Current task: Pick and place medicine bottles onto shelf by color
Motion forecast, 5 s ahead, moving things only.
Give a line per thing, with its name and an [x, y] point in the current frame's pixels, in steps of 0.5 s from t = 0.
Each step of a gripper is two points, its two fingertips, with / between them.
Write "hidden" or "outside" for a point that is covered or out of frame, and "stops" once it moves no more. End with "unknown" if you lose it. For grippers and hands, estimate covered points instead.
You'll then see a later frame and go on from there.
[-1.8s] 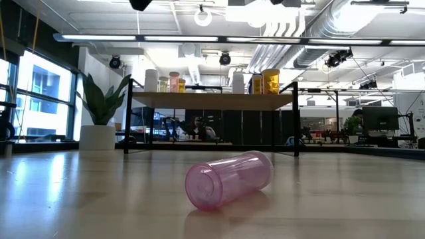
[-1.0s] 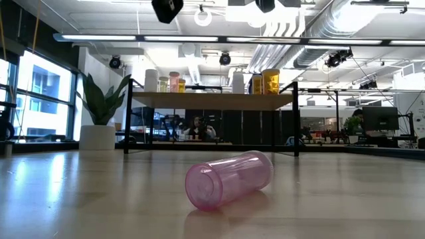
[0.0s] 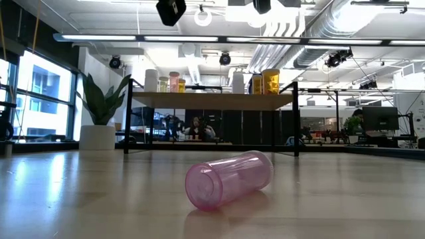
robot's left gripper: outside outside outside [204, 3]/outside [201, 2]/outside [203, 8]/outside [201, 8]/outside [199, 1]/outside stops
robot's right gripper: outside outside outside outside outside outside outside outside/[204, 3] outside/[203, 4] stops

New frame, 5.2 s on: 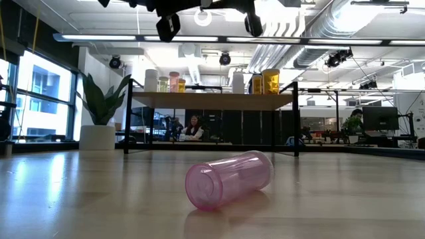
robot's left gripper: [201, 3]/[201, 2] [202, 17]/[201, 7] outside outside [220, 4]/outside outside outside outside outside outside outside
robot's right gripper: [200, 0]/[202, 8] outside/[212, 3] outside/[213, 5] outside/[207, 5] outside/[204, 4] [204, 1]/[205, 7] outside/[206, 9] outside outside outside outside

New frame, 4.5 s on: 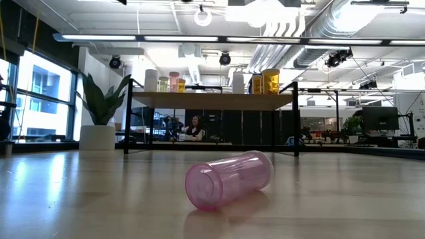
slim medicine vial with white cap: hidden hidden hidden [201, 24] [200, 24] [199, 23] [200, 27] [204, 34] [212, 36] [222, 34] [220, 42]
robot's left gripper: outside outside [205, 14]/[208, 13] [205, 16]/[209, 15] [206, 14]/[210, 13] [206, 14]/[210, 14] [205, 18]/[211, 18] [202, 23]/[212, 20] [191, 22]/[200, 17] [188, 18]/[194, 9] [193, 14]/[194, 0]
robot's right gripper: outside outside outside outside/[204, 9] [198, 4]/[203, 12] [199, 9]/[201, 12] [200, 12]/[202, 15] [203, 21]/[204, 24] [210, 24]/[211, 26] [220, 16]/[220, 18] [217, 25]/[217, 27]

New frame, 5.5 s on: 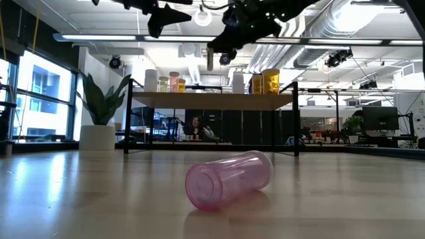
slim medicine vial with white cap: [210, 59] [204, 57] [198, 55] [201, 43] [212, 24] [231, 8] [219, 27] [206, 51] [201, 69] [205, 80] [207, 82]
robot's right gripper: [207, 47]/[207, 49] [200, 60]/[199, 62] [193, 56]/[192, 58] [199, 28]/[198, 29] [211, 12]/[211, 14] outside [216, 12]/[215, 15] [205, 39]/[205, 41] [198, 56]/[197, 58] [201, 69]/[201, 71] [203, 73]/[203, 75]

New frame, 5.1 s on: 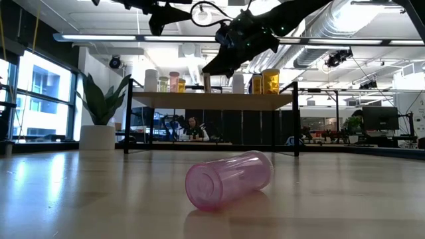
robot's left gripper: [191, 17]/[192, 4] [191, 17]/[192, 4] [191, 17]/[192, 4] [183, 30]/[184, 19] [168, 24]/[170, 16] [162, 23]/[165, 15] [160, 26]/[163, 21] [159, 28]/[162, 23] [158, 31]/[161, 25] stops
robot's right gripper: [203, 73]/[203, 75] [204, 74]/[204, 77] [202, 65]/[202, 69] [205, 54]/[206, 58] [208, 39]/[213, 47] [210, 30]/[217, 36] [203, 29]/[209, 35] [201, 44]/[211, 52] [202, 60]/[214, 67] [202, 71]/[214, 77] [204, 74]/[213, 78]

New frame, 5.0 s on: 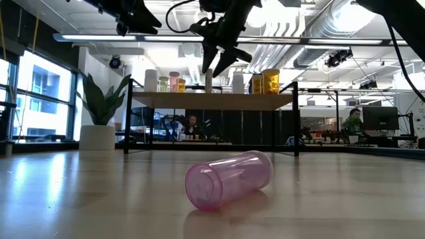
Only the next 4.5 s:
robot's left gripper: [158, 32]/[161, 26] [157, 32]/[161, 26] [157, 32]/[161, 26] [157, 32]/[161, 27] [157, 32]/[161, 27] [157, 33]/[160, 28] [157, 33]/[160, 28] [157, 34]/[160, 29] [157, 33]/[160, 29] [153, 25]/[155, 20]
robot's right gripper: [204, 74]/[213, 78] [206, 74]/[210, 76] [206, 74]/[209, 76] [207, 75]/[208, 76] [208, 74]/[209, 76] [208, 74]/[208, 76] [205, 71]/[207, 73] [208, 50]/[211, 55] [226, 28]/[229, 34] [244, 24]/[246, 31]

